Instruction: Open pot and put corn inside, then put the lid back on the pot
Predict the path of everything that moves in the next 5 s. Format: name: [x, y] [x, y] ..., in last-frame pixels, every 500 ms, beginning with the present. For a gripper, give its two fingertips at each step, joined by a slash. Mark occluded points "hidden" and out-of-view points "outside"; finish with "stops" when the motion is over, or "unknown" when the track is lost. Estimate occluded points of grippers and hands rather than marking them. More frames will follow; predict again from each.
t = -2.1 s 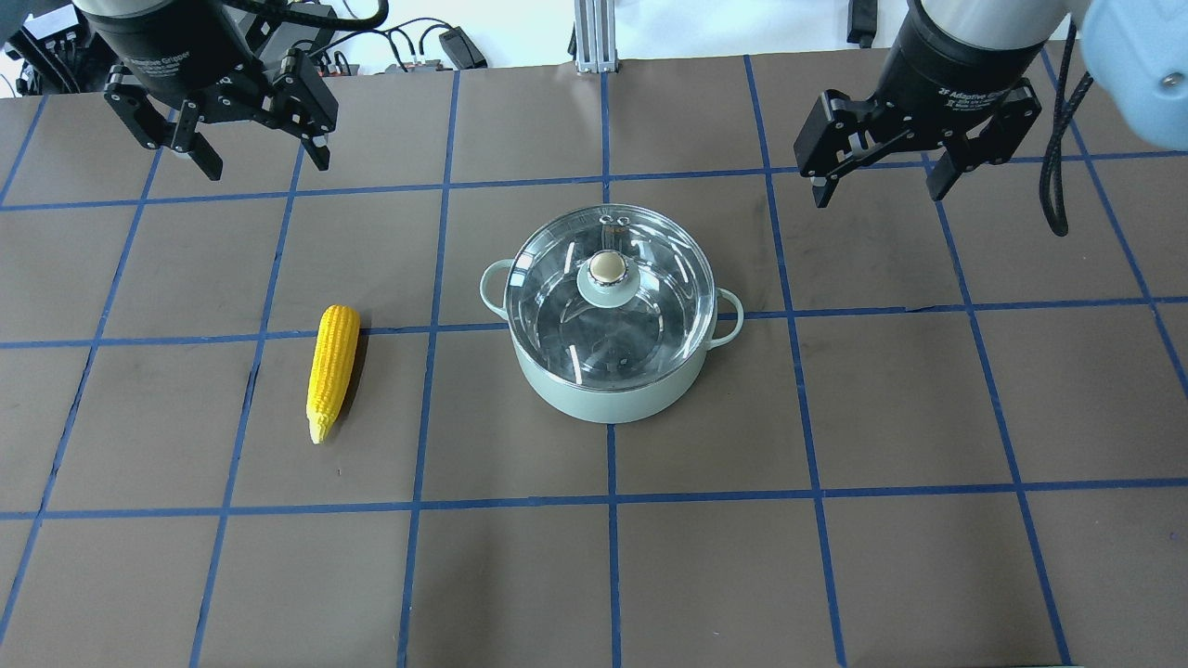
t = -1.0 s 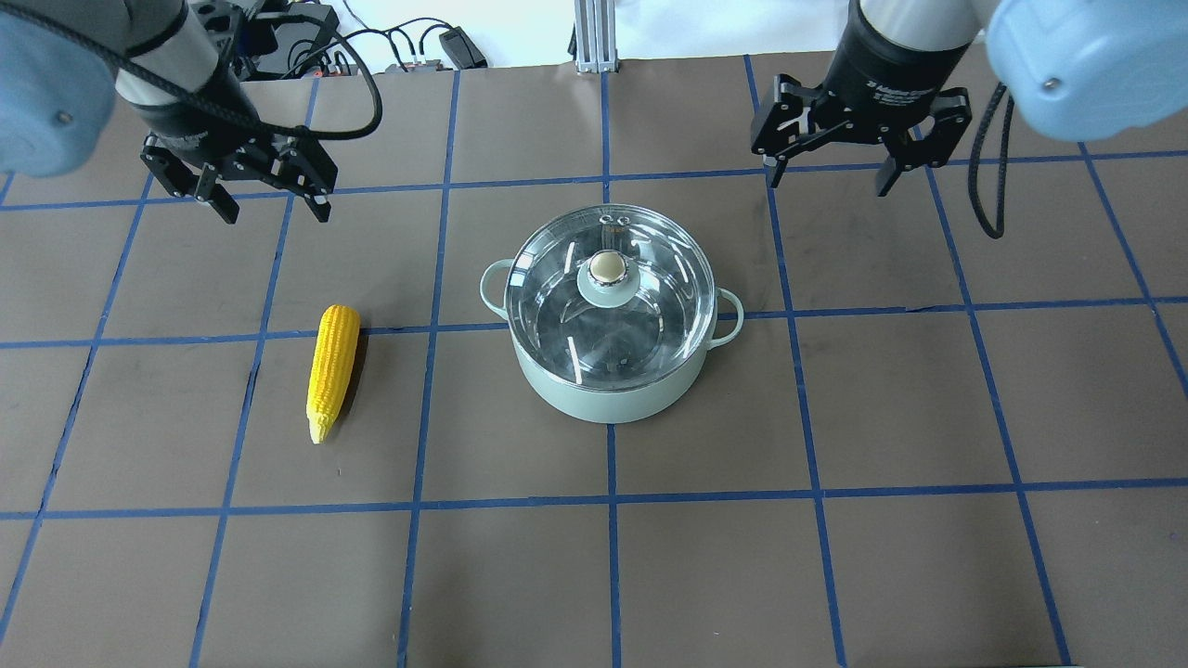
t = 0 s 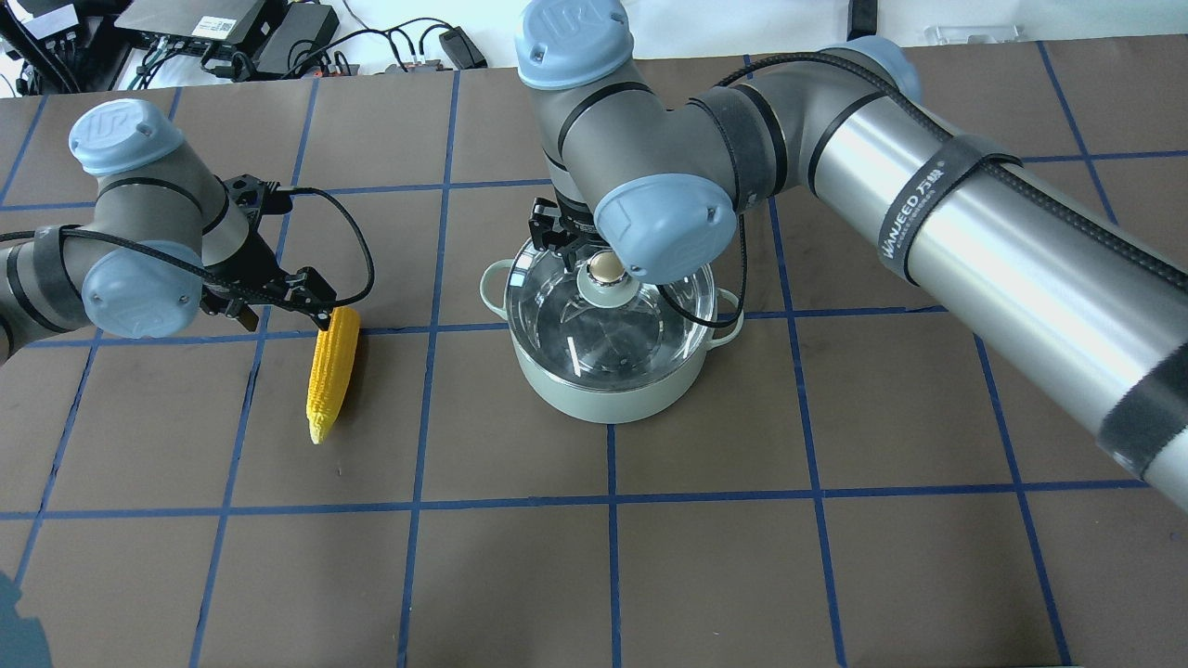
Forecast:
yellow corn cob: [332, 371] [332, 371] [332, 371] [332, 371] [334, 355] [341, 326] [409, 264] [540, 263] [591, 276] [603, 291] [601, 301]
glass lid with knob: [611, 297] [606, 298] [602, 291] [683, 255] [801, 244] [858, 252] [870, 259] stops
robot's left gripper: [258, 324]/[325, 323] [273, 331]/[336, 329] [294, 337]/[352, 334] [305, 343]/[358, 338] [323, 345]/[351, 341] [336, 304]/[358, 301] [391, 228]/[417, 224] [526, 228]/[553, 222] [578, 244]/[603, 239] [588, 255]/[613, 251] [586, 267]/[611, 263]
robot's right gripper: [579, 265]/[654, 275] [585, 280]/[637, 286] [582, 275]/[622, 281] [665, 229]/[713, 232] [821, 226]/[875, 222] [844, 228]/[899, 223] [852, 233]/[909, 226] stops

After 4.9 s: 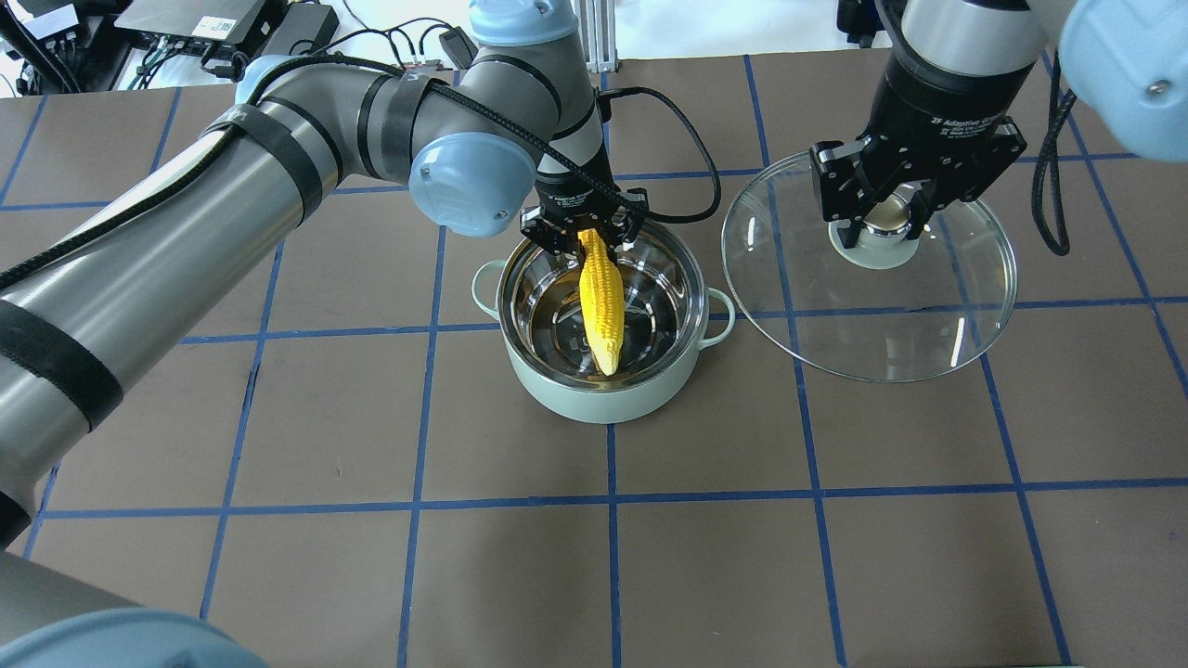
glass lid with knob: [869, 265] [867, 263] [867, 262] [852, 266] [781, 278] [660, 288] [619, 299] [611, 303] stops
robot's left gripper: [587, 265]/[611, 261] [578, 268]/[620, 261] [573, 260]/[633, 248] [560, 235]/[632, 220] [462, 179]/[538, 159] [308, 167]/[394, 151] [269, 173]/[363, 155] stops
robot's right gripper: [849, 242]/[906, 234] [848, 239]/[905, 232] [848, 238]/[905, 231] [847, 240]/[903, 233] [767, 251]/[822, 248] [633, 264]/[681, 266] [600, 278]/[644, 281] [589, 281]/[631, 285] [588, 291]/[630, 294] stops

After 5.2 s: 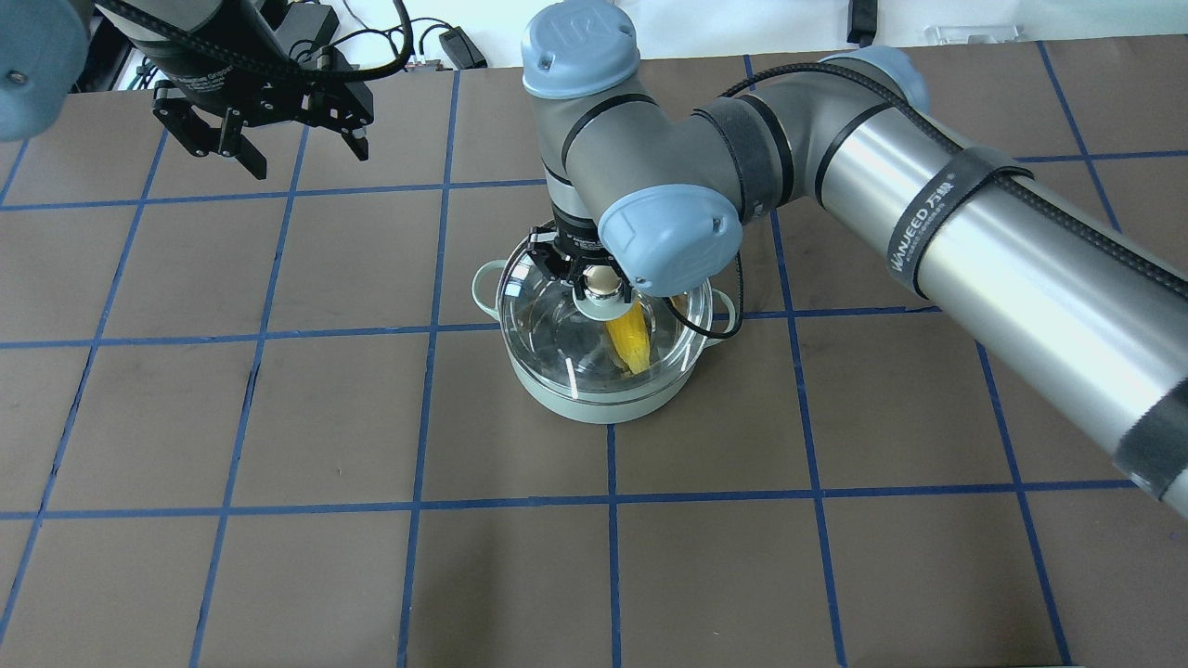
robot's right gripper: [588, 295]/[630, 298] [588, 295]/[629, 297] [587, 294]/[628, 297] [584, 290]/[625, 294] [583, 288]/[624, 292] [584, 287]/[625, 291] [583, 284]/[624, 288] [581, 278]/[621, 282] [576, 272]/[629, 277] [618, 243]/[711, 245] [802, 204]/[907, 200]

